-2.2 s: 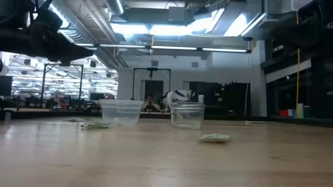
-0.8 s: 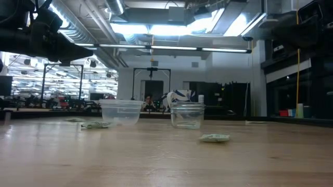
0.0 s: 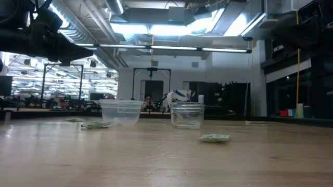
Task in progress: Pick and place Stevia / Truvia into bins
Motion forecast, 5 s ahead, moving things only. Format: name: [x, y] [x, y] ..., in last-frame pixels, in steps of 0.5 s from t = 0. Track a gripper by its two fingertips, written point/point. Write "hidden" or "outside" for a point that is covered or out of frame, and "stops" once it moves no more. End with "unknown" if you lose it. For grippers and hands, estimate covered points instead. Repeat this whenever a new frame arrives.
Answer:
robot's left gripper: [92, 54]/[92, 54] [92, 54]/[92, 54] [92, 54]/[92, 54] [92, 54]/[92, 54] [92, 54]/[92, 54] [92, 54]/[92, 54] [92, 54]/[92, 54] [92, 54]/[92, 54] [93, 61]/[93, 61] [102, 66]/[102, 66] [110, 68]/[110, 68]
robot's right gripper: [276, 30]/[274, 31] [276, 30]/[274, 31] [275, 30]/[274, 31] [276, 30]/[274, 31] [276, 30]/[274, 31] [275, 30]/[274, 31] [275, 30]/[273, 31] [259, 43]/[259, 43] [243, 58]/[244, 58] [239, 68]/[239, 68] [250, 65]/[250, 66]

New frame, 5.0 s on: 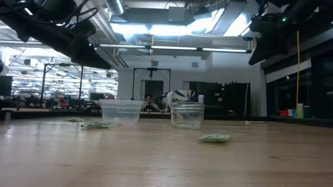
pale green sweetener packet: [255, 122] [255, 122] [255, 122] [255, 122] [255, 122] [255, 122] [255, 122] [254, 121] [253, 118] [251, 116] [239, 88]
robot's right gripper: [250, 65]/[250, 66] [252, 81]/[253, 81] [247, 91]/[254, 92] [242, 98]/[252, 98] [244, 110]/[253, 110] [244, 117]/[253, 116] [245, 123]/[253, 122] [246, 126]/[253, 125] [249, 125]/[251, 125] [246, 115]/[246, 115] [234, 82]/[234, 82]

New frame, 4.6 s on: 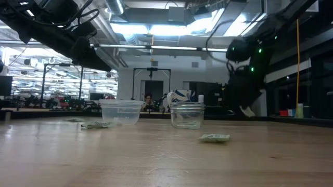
pale green sweetener packet: [247, 111] [237, 82] [222, 71] [211, 58] [201, 60] [192, 74] [187, 89] [187, 100] [188, 105] [189, 108] [188, 113]
robot's left gripper: [110, 70]/[110, 70] [110, 69]/[110, 69] [115, 52]/[115, 52] [113, 40]/[113, 40] [113, 35]/[113, 35] stops
robot's right gripper: [242, 109]/[242, 109] [232, 77]/[232, 77] [218, 63]/[218, 63] [214, 44]/[214, 44] [197, 52]/[197, 52] [185, 67]/[185, 67] [182, 87]/[182, 87] [182, 94]/[182, 94] [184, 97]/[184, 97] [184, 103]/[184, 103] [184, 103]/[183, 103]

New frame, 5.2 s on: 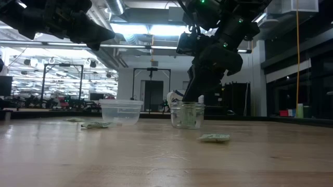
robot's left gripper: [113, 35]/[113, 35] [113, 35]/[113, 35] [113, 36]/[113, 36] [113, 36]/[113, 36] [118, 43]/[116, 41] [116, 52]/[116, 48] [92, 88]/[96, 85] [79, 84]/[85, 82] [77, 94]/[80, 95] [77, 105]/[76, 107] [79, 112]/[77, 114]
robot's right gripper: [184, 103]/[183, 103] [183, 79]/[181, 80] [191, 43]/[191, 43] [190, 57]/[190, 57] [194, 55]/[194, 55] [194, 49]/[194, 49] [194, 45]/[194, 45] [194, 43]/[194, 43] stops

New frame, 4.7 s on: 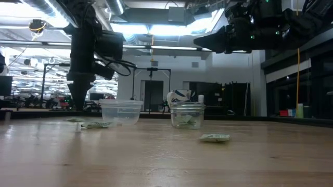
pale green sweetener packet: [75, 120] [75, 119] [74, 118] [74, 116] [80, 99] [90, 79] [115, 49] [122, 55] [125, 90] [125, 102] [123, 113]
robot's left gripper: [80, 108]/[79, 110] [79, 115]/[77, 117] [77, 121]/[73, 123] [75, 122]/[75, 122] [79, 113]/[79, 113] [93, 78]/[93, 78] [118, 47]/[118, 47] [126, 55]/[126, 55] [127, 90]/[127, 90] [126, 100]/[126, 100] [126, 100]/[126, 101]
robot's right gripper: [194, 41]/[194, 42] [194, 42]/[194, 42] [194, 42]/[194, 42] [194, 42]/[194, 42] [194, 42]/[194, 42] [194, 43]/[194, 43] [194, 45]/[194, 45] [194, 48]/[194, 48] [195, 52]/[195, 52] stops

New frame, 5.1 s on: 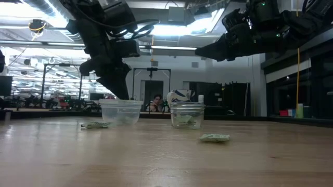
robot's left gripper: [127, 100]/[126, 101] [129, 94]/[127, 95] [130, 50]/[130, 50] [119, 44]/[119, 44] [118, 33]/[118, 33] [115, 30]/[115, 30] stops
robot's right gripper: [195, 52]/[195, 53] [195, 53]/[195, 53] [195, 52]/[195, 52] [208, 58]/[208, 58] [256, 39]/[256, 39] outside outside outside outside outside outside

